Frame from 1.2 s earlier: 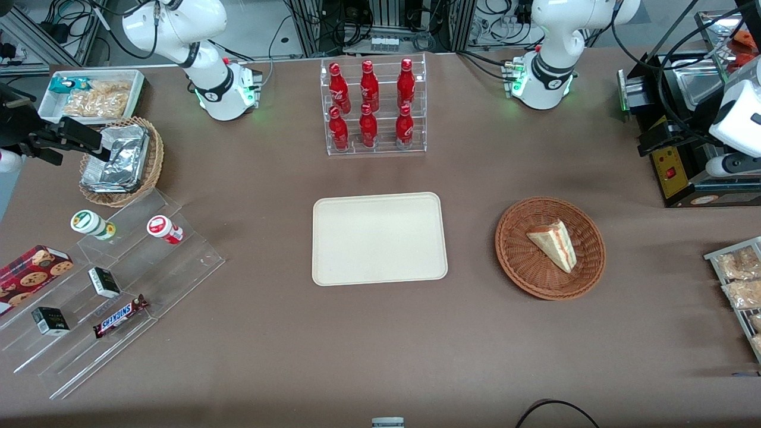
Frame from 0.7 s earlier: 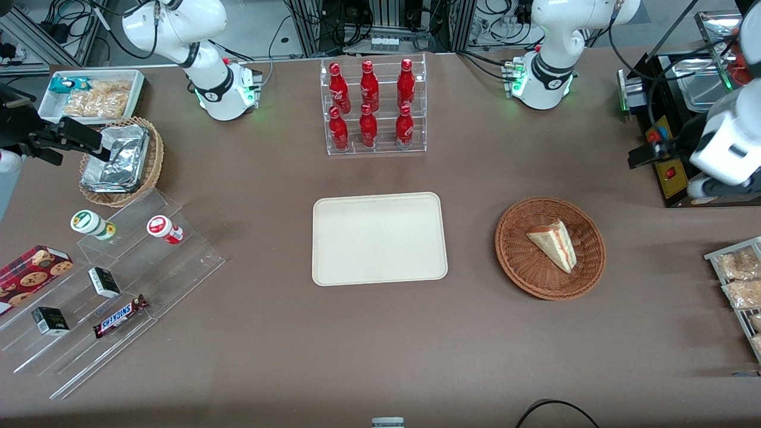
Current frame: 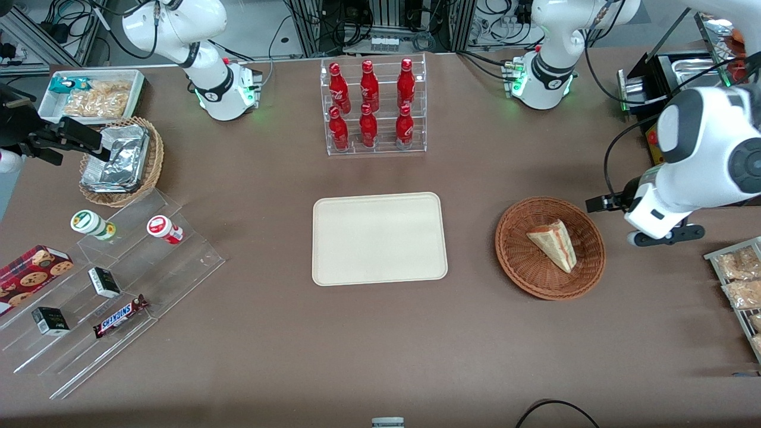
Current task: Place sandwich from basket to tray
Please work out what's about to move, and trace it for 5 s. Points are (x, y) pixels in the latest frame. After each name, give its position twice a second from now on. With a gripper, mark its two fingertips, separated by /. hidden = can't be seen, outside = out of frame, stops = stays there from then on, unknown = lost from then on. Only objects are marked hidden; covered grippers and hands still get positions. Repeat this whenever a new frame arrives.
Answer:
triangular sandwich: (554, 245) (554, 245) (554, 245) (554, 245) (554, 245) (560, 229) (520, 225) (451, 230) (411, 232) (394, 233) (386, 233)
gripper: (591, 208)/(629, 202) (569, 226)/(601, 213) (554, 239)/(576, 217) (547, 247)/(566, 224) (547, 243)/(558, 228) (560, 225)/(565, 221) (525, 202)/(531, 201) (448, 207)/(454, 206) (403, 212)/(408, 211) (385, 220)/(390, 219) (374, 221)/(391, 217)

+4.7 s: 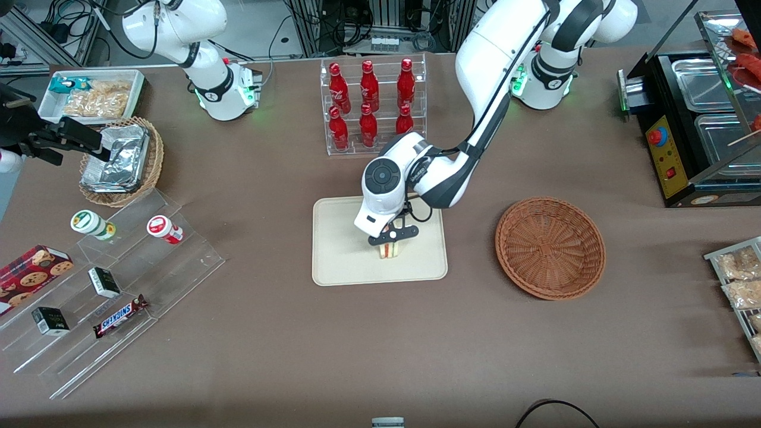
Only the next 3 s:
gripper: (384, 221)/(391, 220) (363, 222)/(389, 214) (379, 208)/(414, 199) (443, 203)/(480, 190) (493, 200)/(532, 189) (547, 176)/(590, 168) (600, 148)/(647, 147)

